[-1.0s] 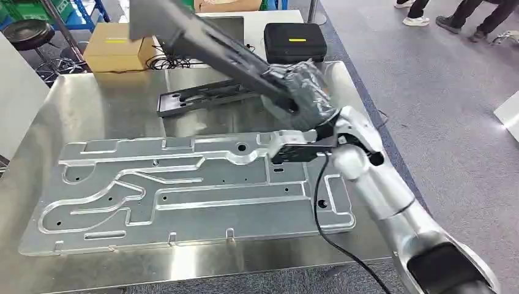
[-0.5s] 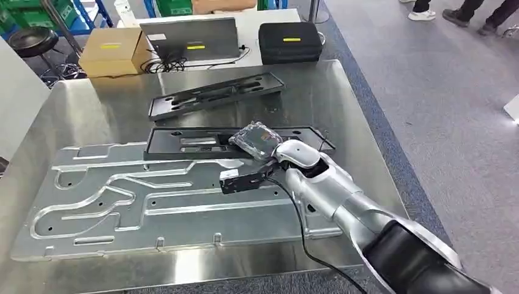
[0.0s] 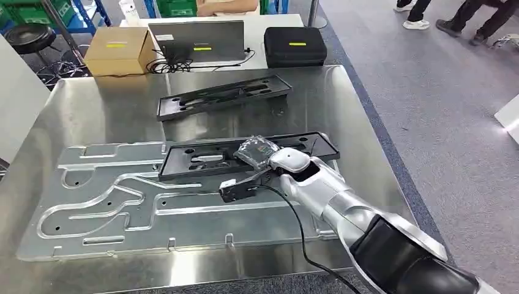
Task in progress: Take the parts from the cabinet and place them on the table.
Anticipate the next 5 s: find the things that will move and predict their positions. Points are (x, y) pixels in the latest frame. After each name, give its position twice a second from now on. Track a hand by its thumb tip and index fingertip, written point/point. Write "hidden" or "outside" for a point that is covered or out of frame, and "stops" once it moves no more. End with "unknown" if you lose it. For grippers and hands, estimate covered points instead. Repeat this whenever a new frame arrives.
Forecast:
black plastic license plate holder: (248, 156) (245, 158) (253, 158) (242, 166) (247, 169) (242, 158) (240, 141) (241, 119) (242, 102) (237, 81) (233, 66)
right robot hand: (242, 169)/(234, 153) (238, 172)/(230, 157) (229, 169)/(214, 141) (239, 154)/(227, 99) (272, 147)/(259, 85) (377, 195)/(402, 106) (422, 223)/(464, 125) (427, 238)/(472, 145) (461, 227)/(502, 190) outside outside

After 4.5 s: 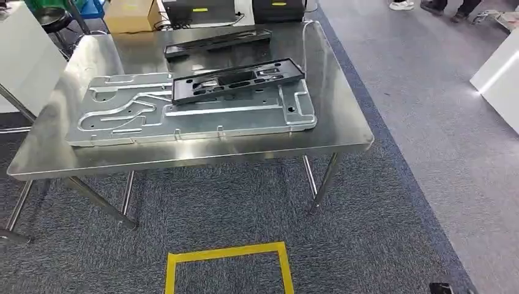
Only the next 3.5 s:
black plastic license plate holder: (237, 81) (233, 66) (229, 51) (231, 37) (234, 28) (231, 20) (235, 18) (230, 18)

